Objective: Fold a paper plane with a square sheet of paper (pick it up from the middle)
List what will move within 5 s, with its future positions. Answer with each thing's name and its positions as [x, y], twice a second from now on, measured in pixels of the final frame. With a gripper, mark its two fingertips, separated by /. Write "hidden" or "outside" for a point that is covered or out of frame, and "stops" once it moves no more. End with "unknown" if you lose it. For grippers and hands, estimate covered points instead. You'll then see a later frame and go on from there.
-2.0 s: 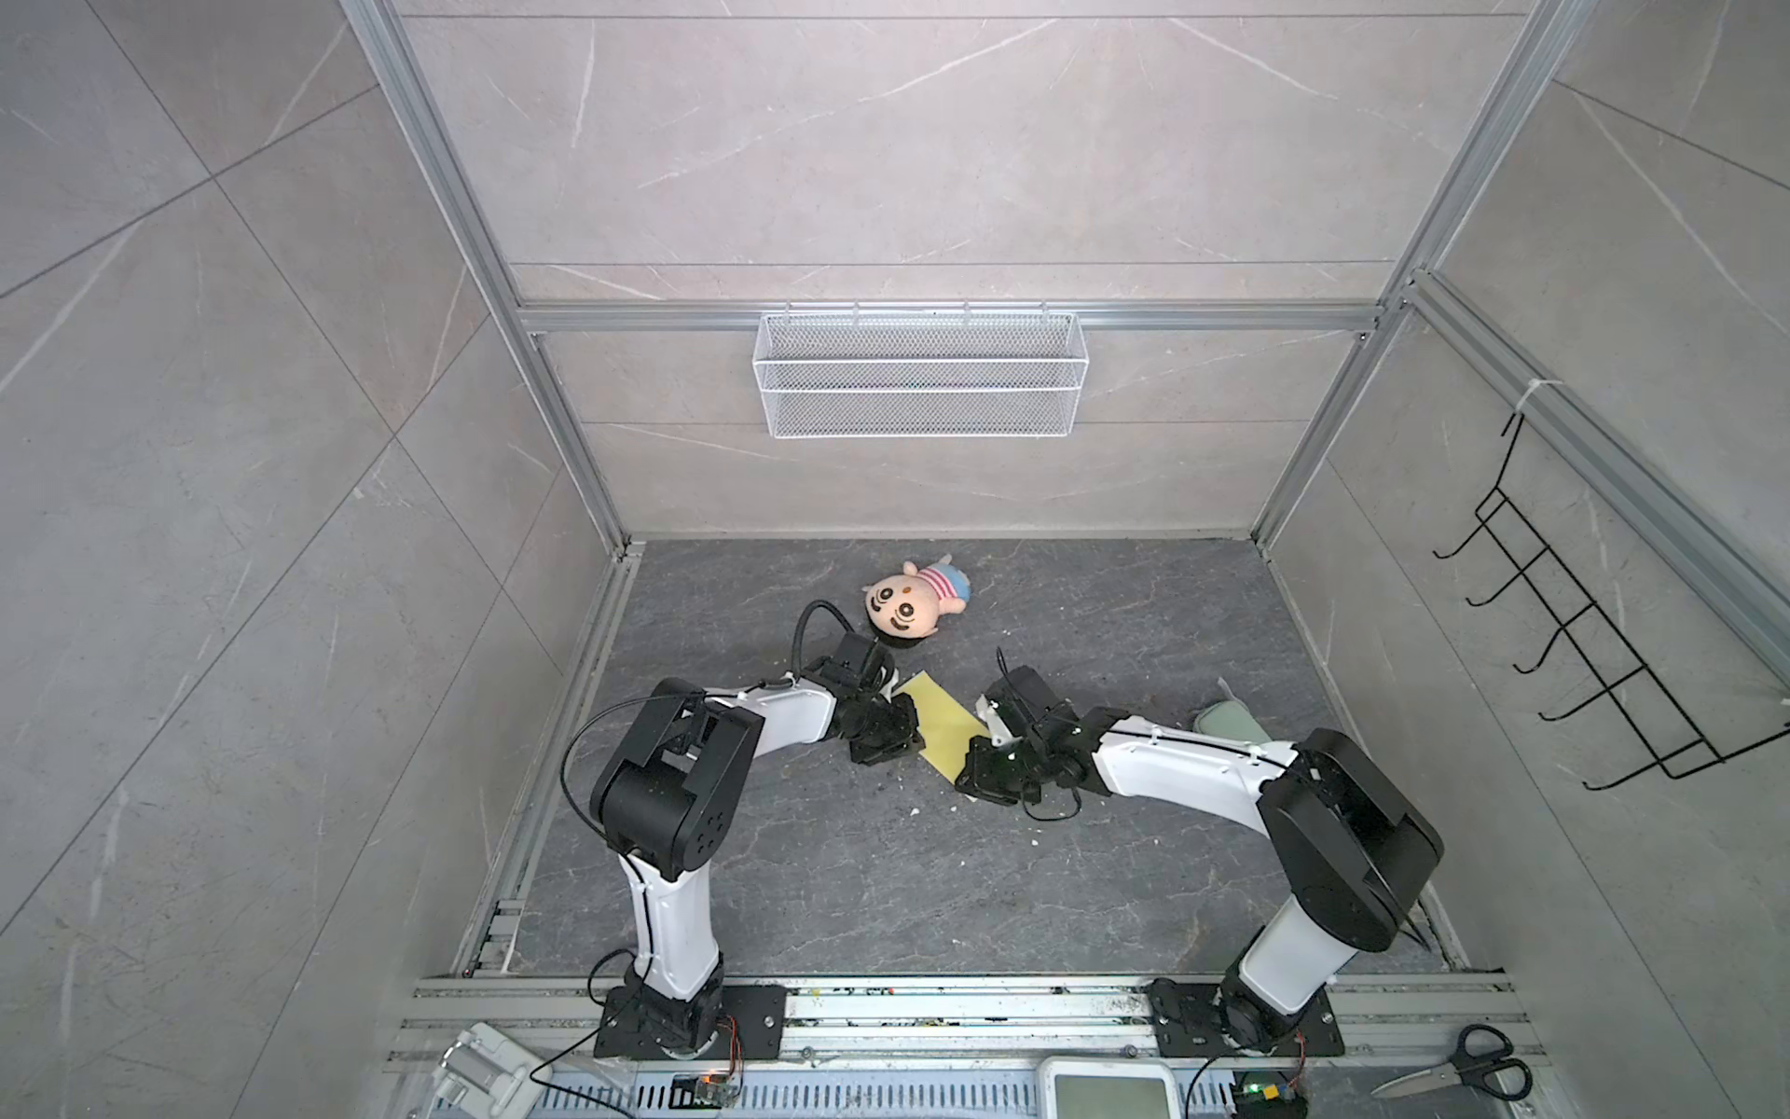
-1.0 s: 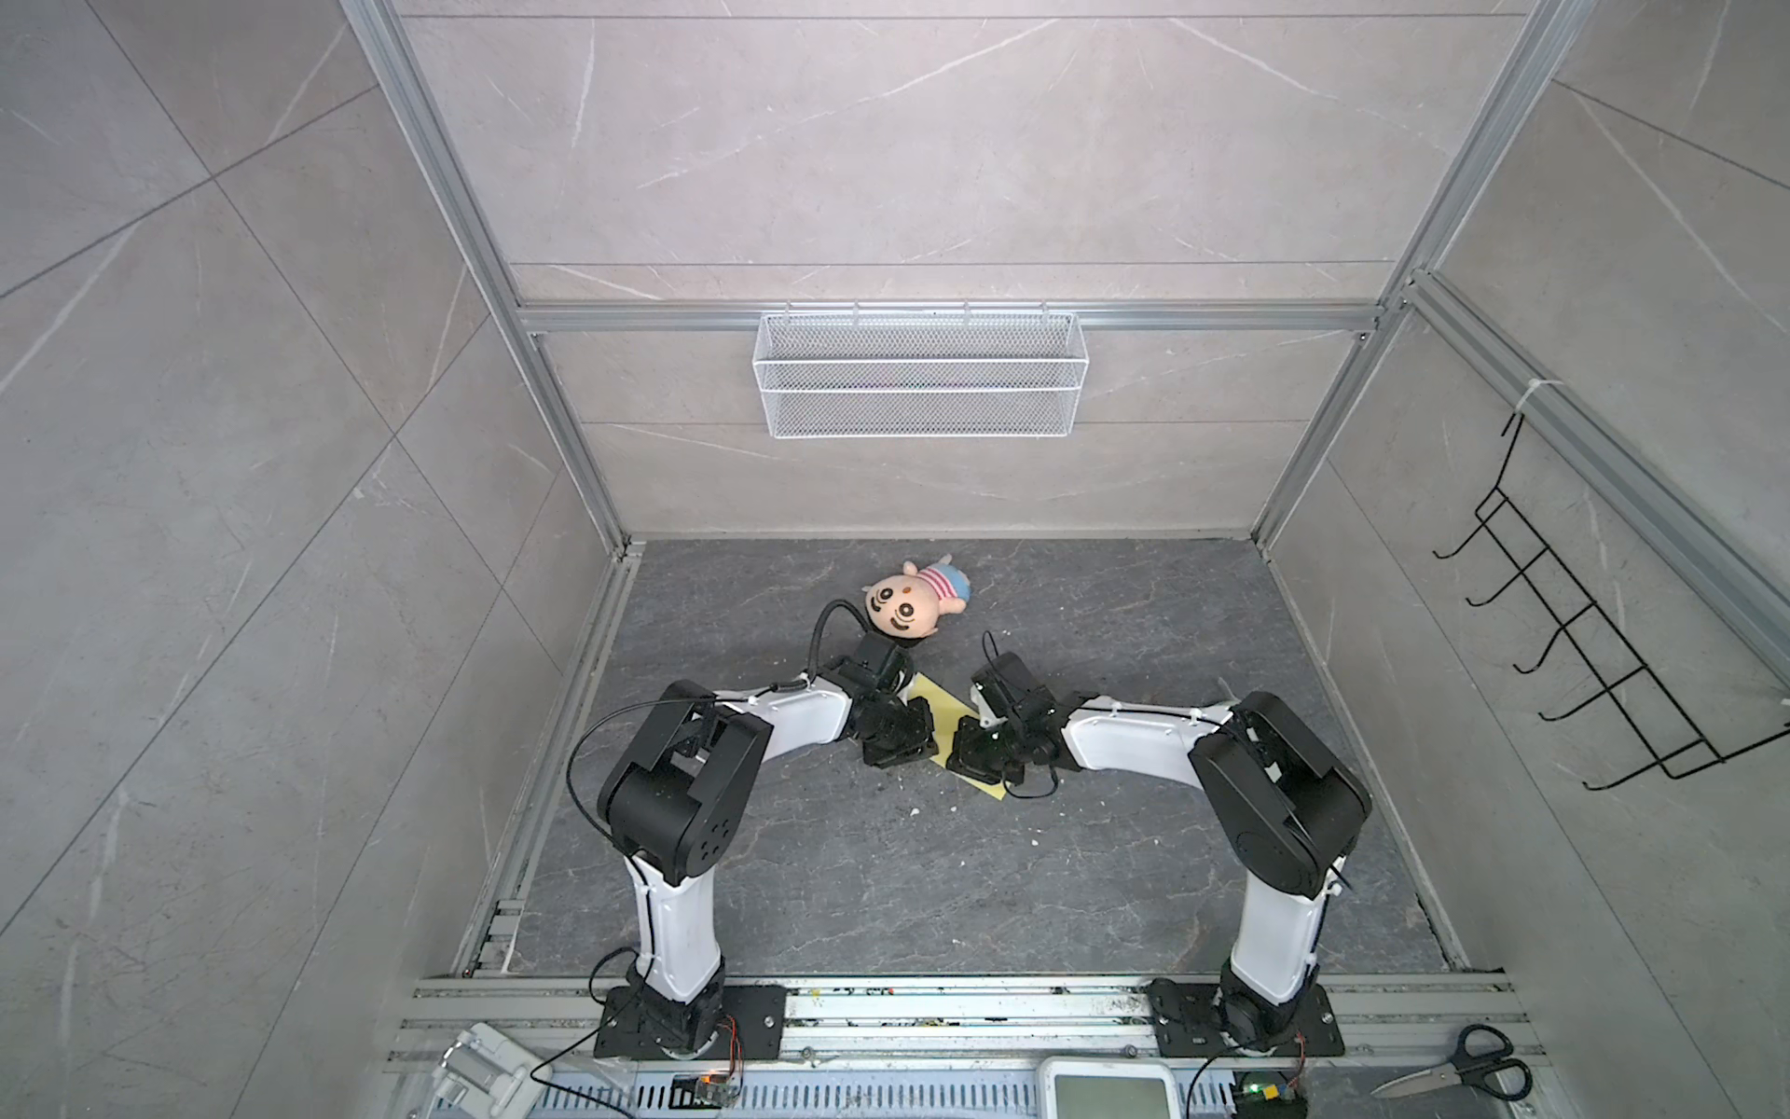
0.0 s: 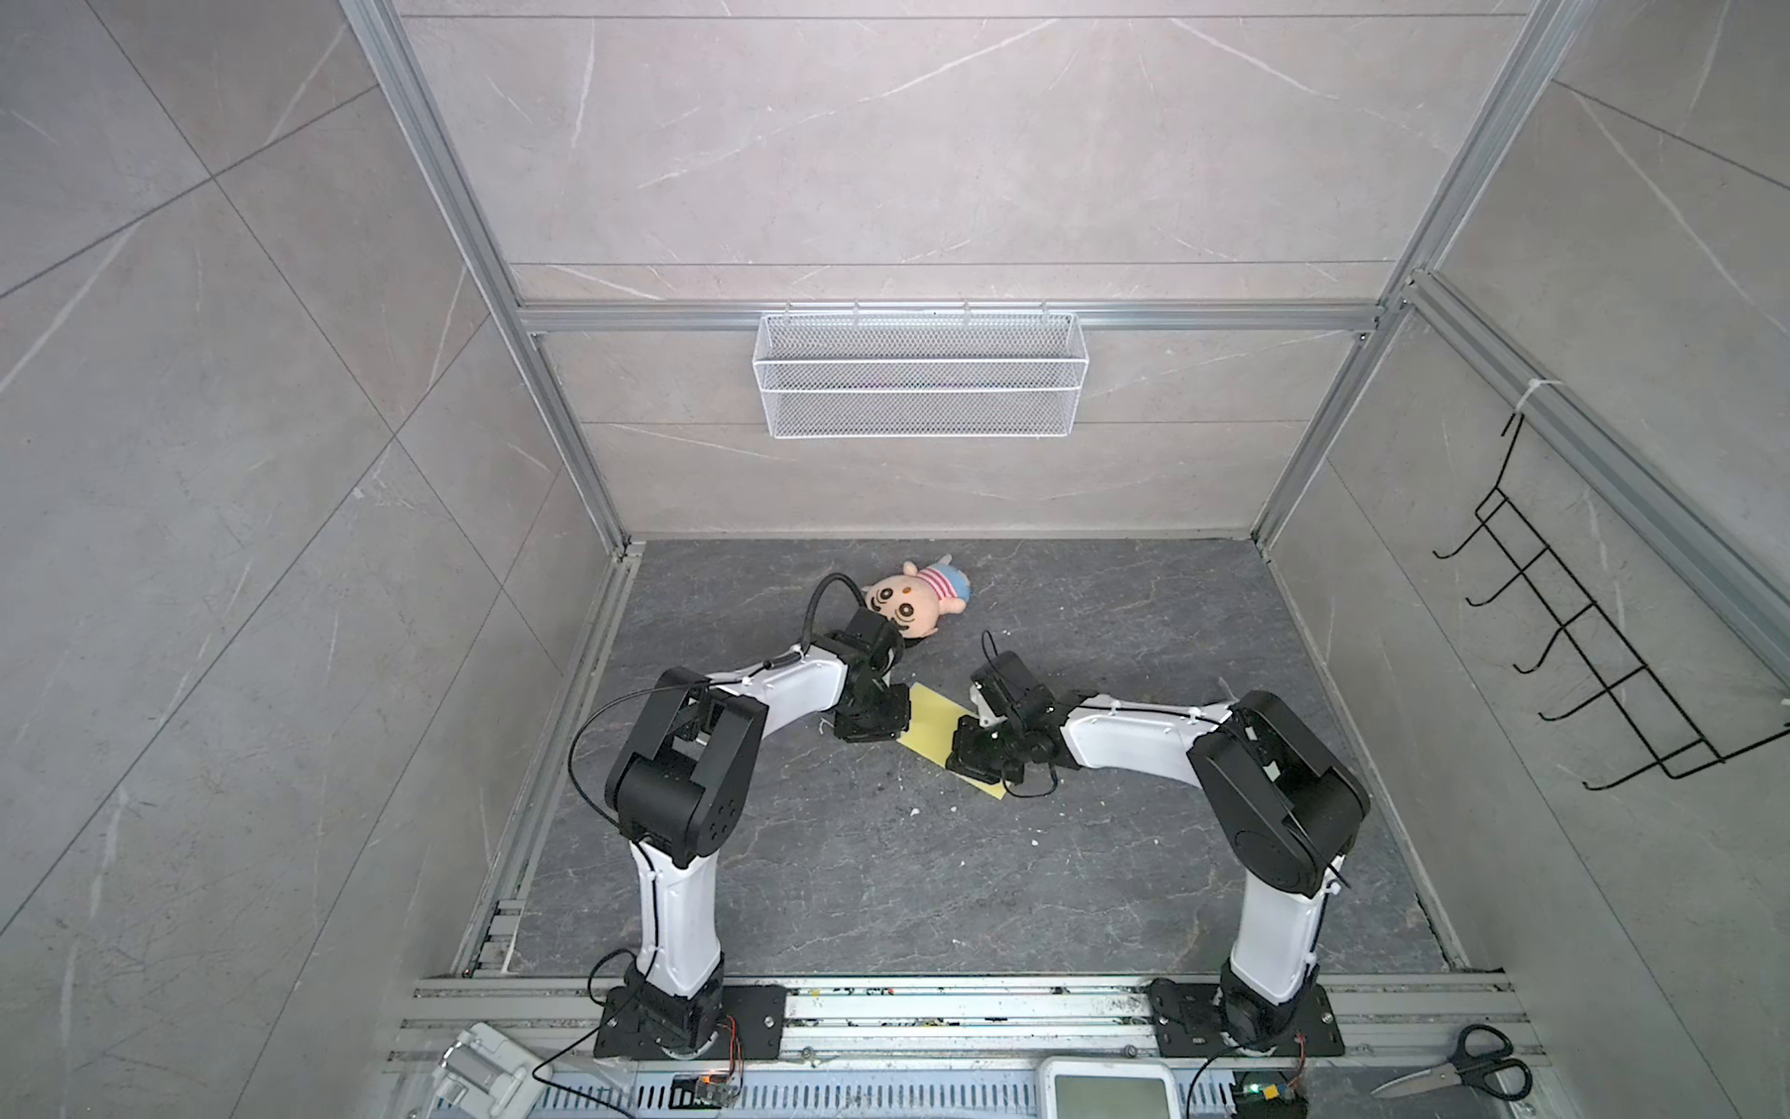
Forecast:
robot's left gripper: [891, 734]/[897, 733] [870, 724]/[876, 724] [859, 721]/[879, 713] [890, 755]/[914, 739] [892, 755]/[917, 739] [893, 715]/[912, 703] [907, 729]/[919, 722] [910, 743]/[916, 740] [910, 742]/[918, 738] [910, 751]/[918, 747] [908, 767]/[915, 763]
robot's right gripper: [947, 765]/[955, 768] [947, 765]/[954, 768] [948, 722]/[978, 729] [980, 717]/[1016, 724] [989, 729]/[1026, 735] [956, 775]/[984, 786] [964, 760]/[998, 776] [963, 760]/[995, 777] [963, 771]/[992, 786] stops

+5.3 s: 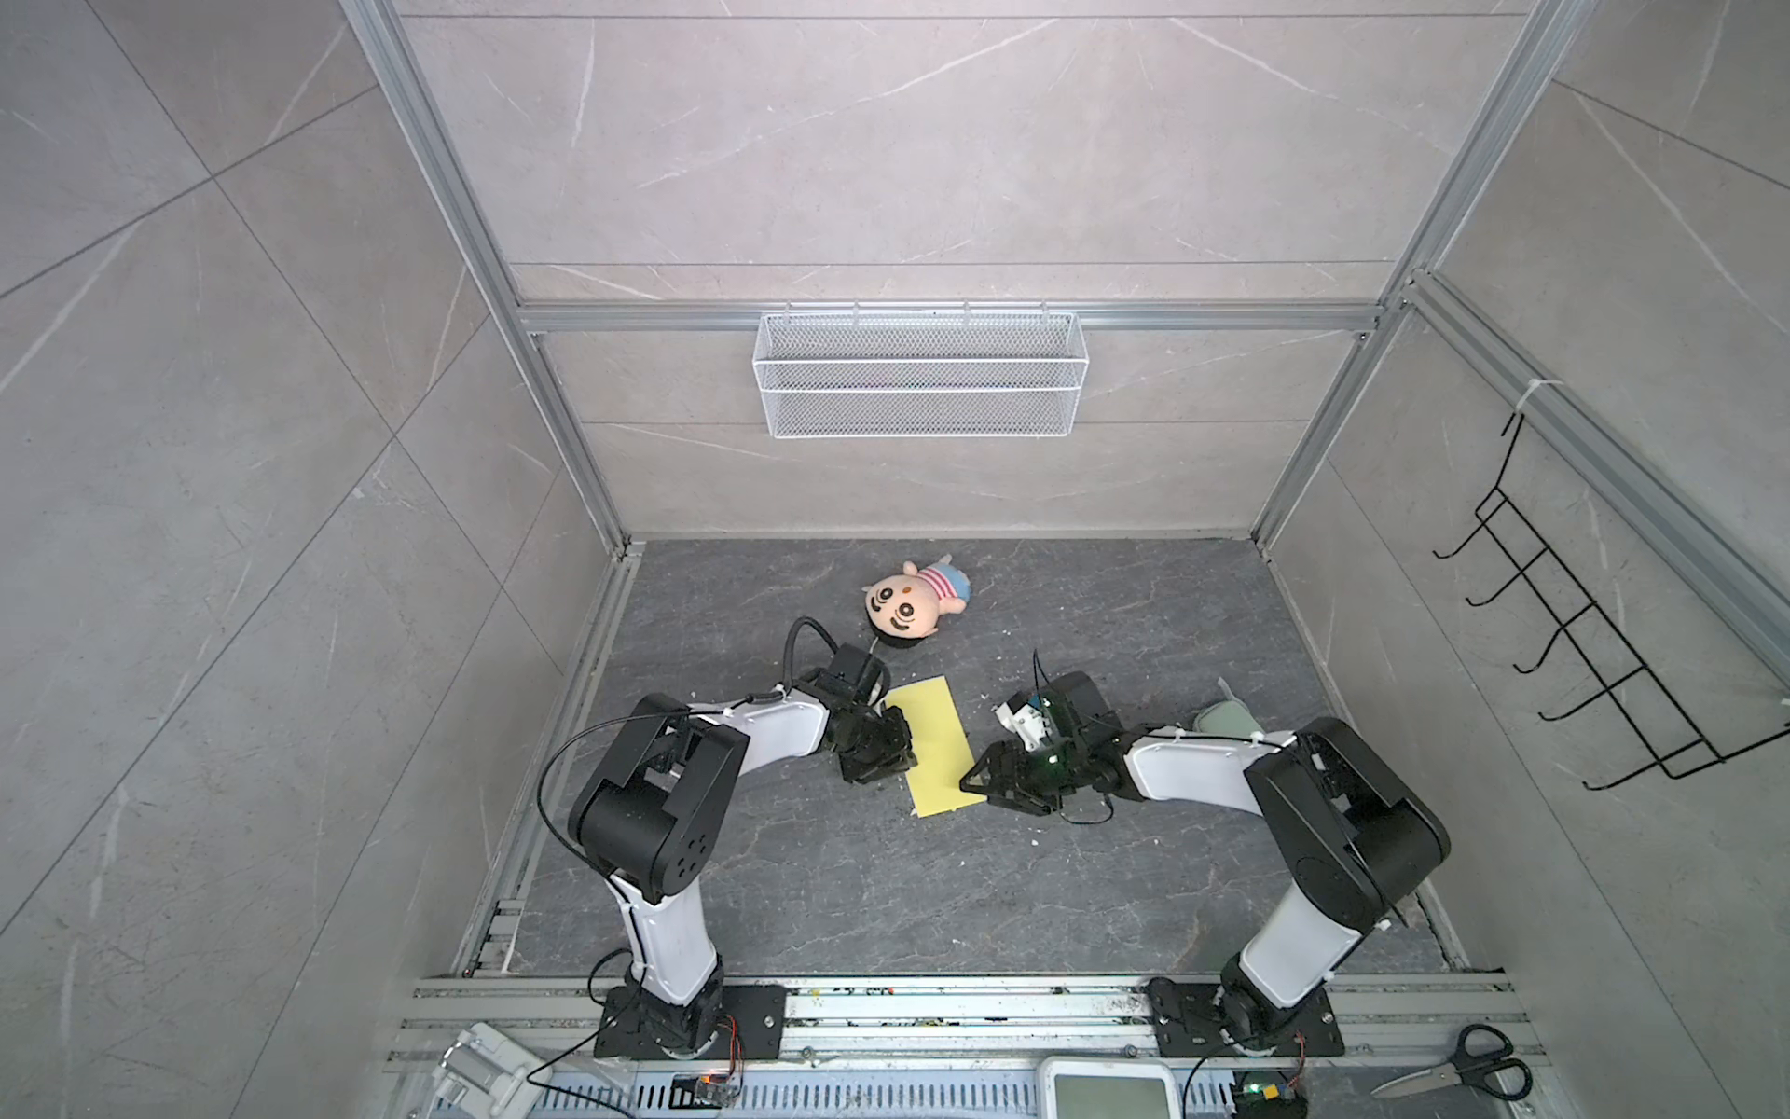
robot's right gripper: [962, 787]/[988, 799] [953, 778]/[978, 789] [956, 770]/[974, 779] [961, 772]/[971, 777] [967, 770]/[974, 773] [974, 776]/[979, 778] [975, 775]/[981, 778] [971, 769]/[983, 774] [935, 680]/[958, 689] [927, 689]/[942, 695] [943, 726]/[952, 729]

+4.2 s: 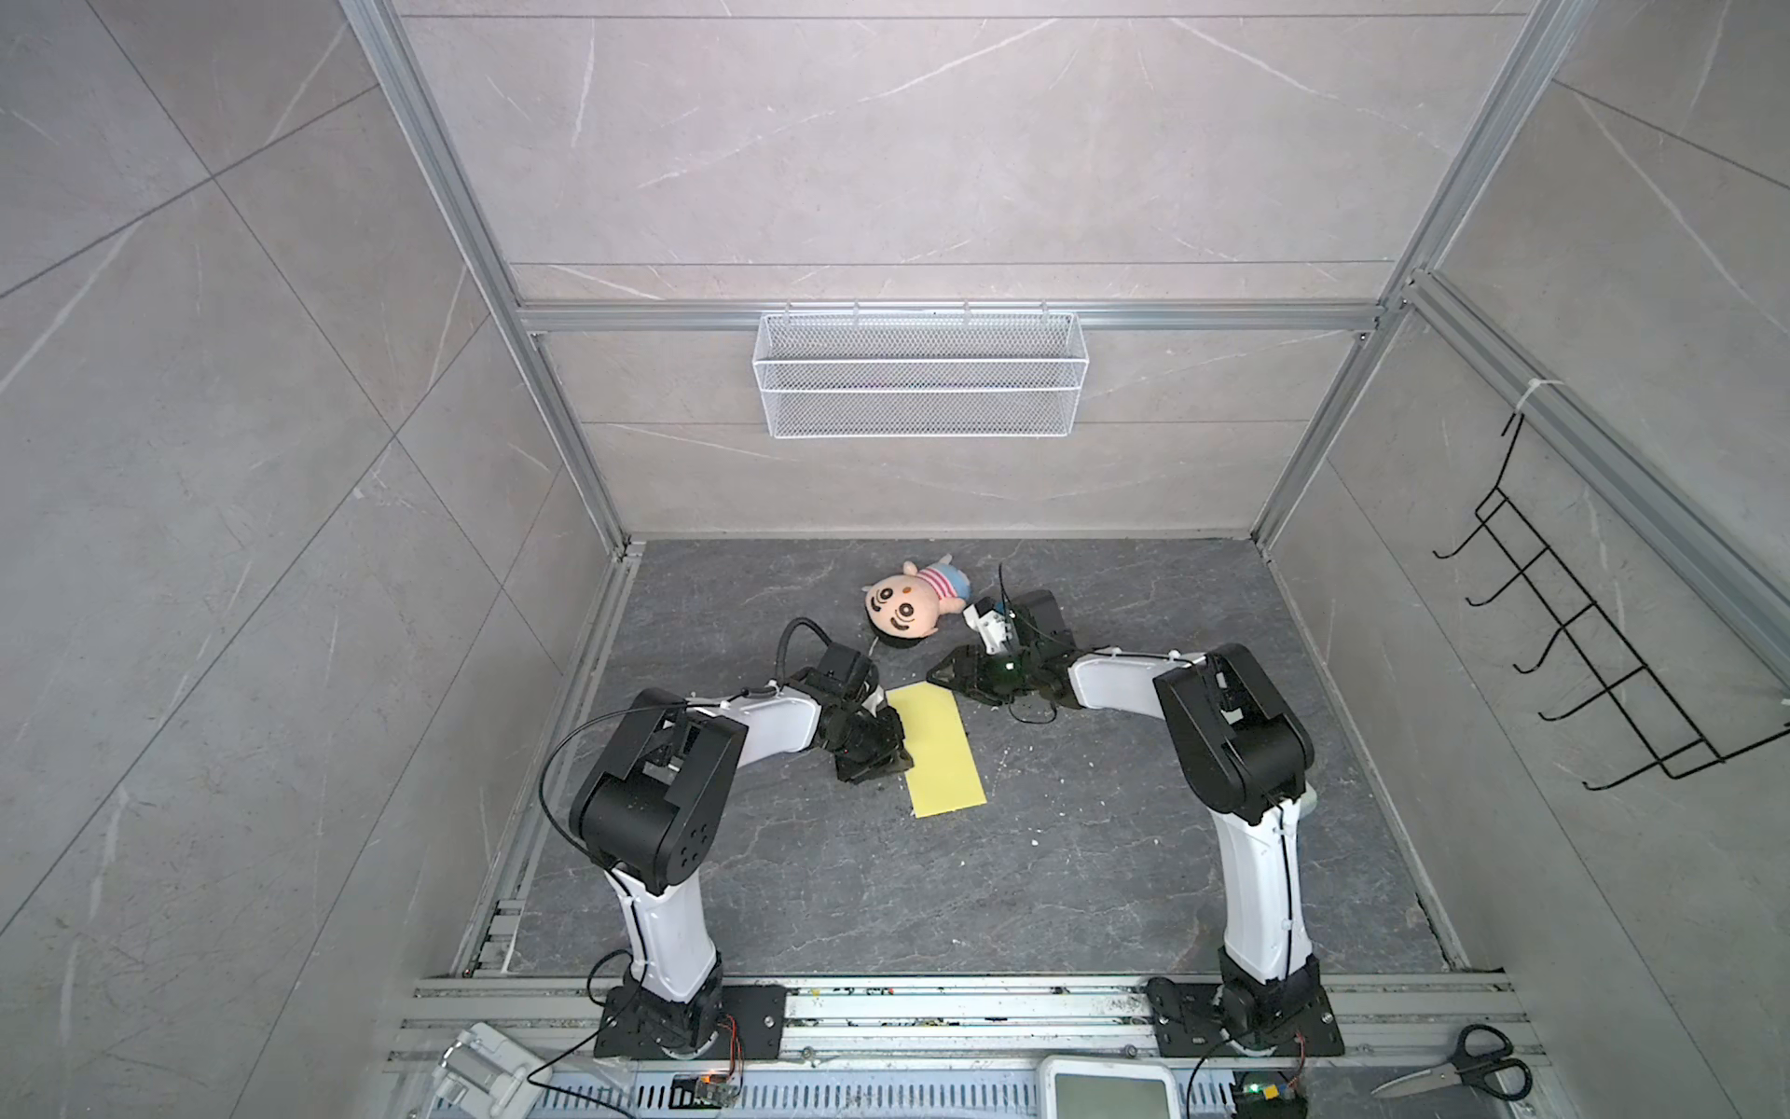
robot's left gripper: [906, 767]/[910, 765] [905, 767]/[909, 765] [905, 767]/[909, 764] [905, 767]/[909, 764] [905, 766]/[909, 764] [904, 765]/[909, 762] [911, 730]/[920, 726] stops
robot's right gripper: [928, 677]/[948, 685] [931, 701]/[944, 706] [949, 737]/[957, 741] [961, 771]/[968, 775] [970, 792]/[976, 797] [973, 787]/[974, 788] [979, 790]/[980, 791] [977, 786]/[978, 787] [941, 768]/[942, 769] stops

